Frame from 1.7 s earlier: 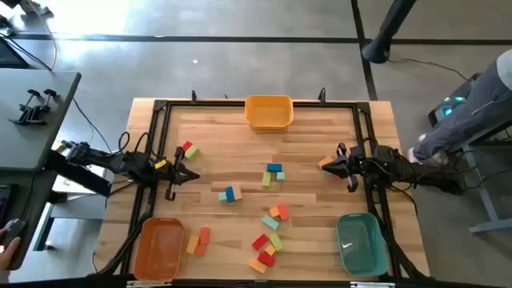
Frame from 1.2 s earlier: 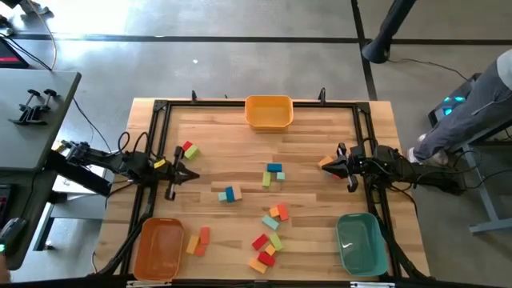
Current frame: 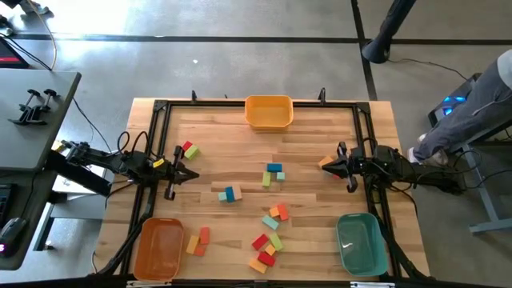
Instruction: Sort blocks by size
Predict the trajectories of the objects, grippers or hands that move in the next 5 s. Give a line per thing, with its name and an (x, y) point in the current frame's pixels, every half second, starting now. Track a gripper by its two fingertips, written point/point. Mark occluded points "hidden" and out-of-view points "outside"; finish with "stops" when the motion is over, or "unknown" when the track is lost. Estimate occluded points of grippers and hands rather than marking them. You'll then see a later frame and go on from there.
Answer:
red-orange rectangular block: (338, 172) (338, 172) (338, 172) (338, 172) (338, 172) hidden hidden (302, 204) (300, 201) (298, 198) (296, 195)
robot's left gripper: (200, 176)/(200, 176) (199, 176)/(199, 176) (200, 175)/(200, 175) (200, 173)/(200, 173) (200, 170)/(200, 170) (199, 169)/(199, 169) (199, 169)/(199, 169) (199, 168)/(199, 168) (199, 167)/(199, 167) stops
robot's right gripper: (322, 167)/(322, 167) (323, 152)/(323, 152) (319, 160)/(319, 160) (303, 143)/(303, 143) (328, 169)/(335, 160) (337, 180)/(348, 170) (332, 180)/(341, 170) (313, 190)/(314, 176) (304, 211)/(294, 199) (303, 210)/(295, 199) (297, 202)/(297, 201)

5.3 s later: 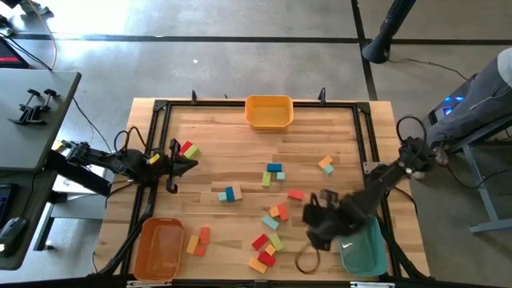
red-orange rectangular block: (296, 194) (296, 194) (296, 194) (296, 200) (309, 213) (336, 226) (353, 232) (355, 229) stops
robot's left gripper: (198, 163)/(198, 163) (197, 162)/(197, 162) (197, 162)/(197, 162) (198, 162)/(198, 162) (198, 161)/(198, 161) (197, 160)/(197, 160) (197, 160)/(197, 160) (200, 161)/(200, 161) (215, 166)/(215, 166) (241, 172)/(241, 172) (255, 191)/(255, 191)
robot's right gripper: (315, 221)/(315, 221) (296, 202)/(298, 197) (296, 199)/(301, 186) (293, 199)/(296, 193) (328, 227)/(332, 221) (350, 247)/(356, 243) (354, 235)/(367, 227) (312, 206)/(318, 193) (268, 182)/(271, 168) (270, 178)/(273, 164) (287, 203)/(287, 188)

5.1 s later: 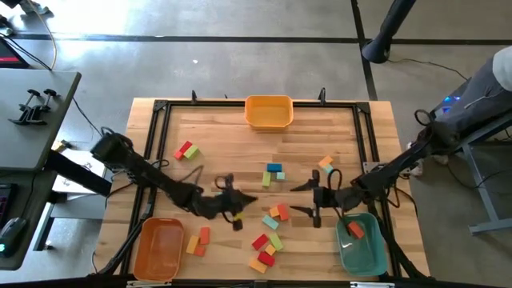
small orange cube: (274, 211) (274, 211) (274, 211) (274, 210) (274, 207) hidden hidden hidden hidden hidden (157, 238)
robot's left gripper: (259, 200)/(259, 200) (275, 204)/(276, 213) (275, 202)/(277, 216) (273, 202)/(276, 215) (275, 201)/(276, 206) (225, 219)/(226, 225) (165, 239)/(170, 243) (161, 233)/(167, 237) (164, 222)/(174, 229) (210, 185)/(218, 195) (225, 174)/(233, 183)

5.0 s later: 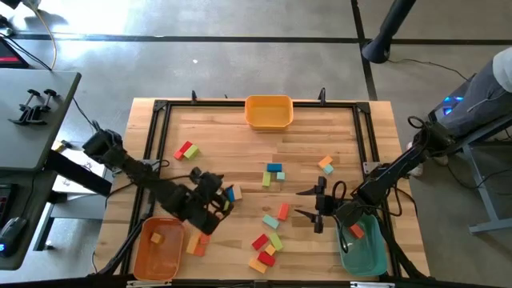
robot's left gripper: (225, 174)/(233, 183) (217, 165)/(227, 171) (211, 167)/(220, 172) (215, 167)/(224, 173) (220, 167)/(229, 172) (225, 166)/(233, 172) (227, 166)/(236, 172) (227, 166)/(236, 172) (227, 165)/(236, 171) (227, 161)/(236, 168) (230, 155)/(239, 160)

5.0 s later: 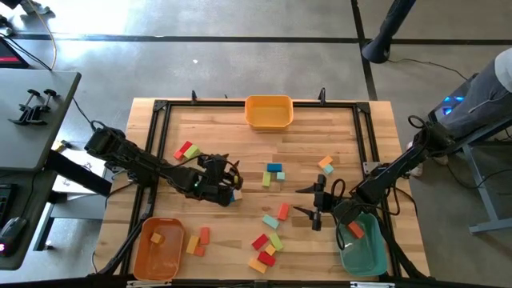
dark red rectangular block: (185, 148) hidden hidden hidden (185, 148) hidden (185, 148) (185, 148) (185, 148) (185, 148) (196, 143)
robot's left gripper: (230, 155)/(239, 160) (220, 161)/(229, 167) (194, 160)/(204, 164) (175, 159)/(185, 162) (174, 158)/(186, 162) (187, 152)/(199, 157) (231, 160)/(239, 169) (212, 159)/(222, 166) (185, 144)/(193, 146) (185, 142)/(185, 143) (200, 136)/(200, 136)

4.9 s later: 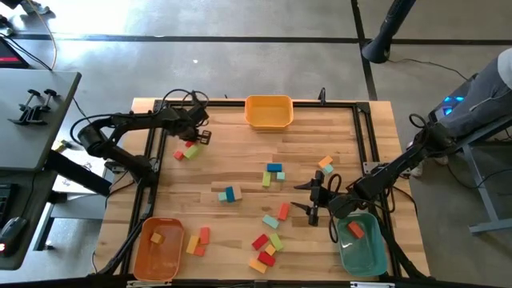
dark red rectangular block: (190, 142) (220, 146) (226, 161) (231, 165) (230, 165) (230, 165) (231, 164) (231, 165) (238, 157) (255, 138) (266, 126)
robot's left gripper: (193, 139)/(193, 139) (222, 145)/(222, 145) (240, 157)/(240, 157) (237, 156)/(240, 166) (231, 156)/(235, 167) (228, 158)/(231, 167) (235, 155)/(238, 163) (228, 161)/(231, 169) (230, 164)/(233, 170) (253, 154)/(255, 158) (263, 104)/(266, 109)
robot's right gripper: (291, 202)/(293, 188) (291, 202)/(293, 188) (291, 204)/(293, 190) (291, 204)/(293, 190) (291, 204)/(293, 190) (289, 200)/(292, 187) (289, 200)/(292, 186) (290, 201)/(292, 188) (289, 200)/(292, 187) (296, 199)/(299, 185) (298, 196)/(302, 182)

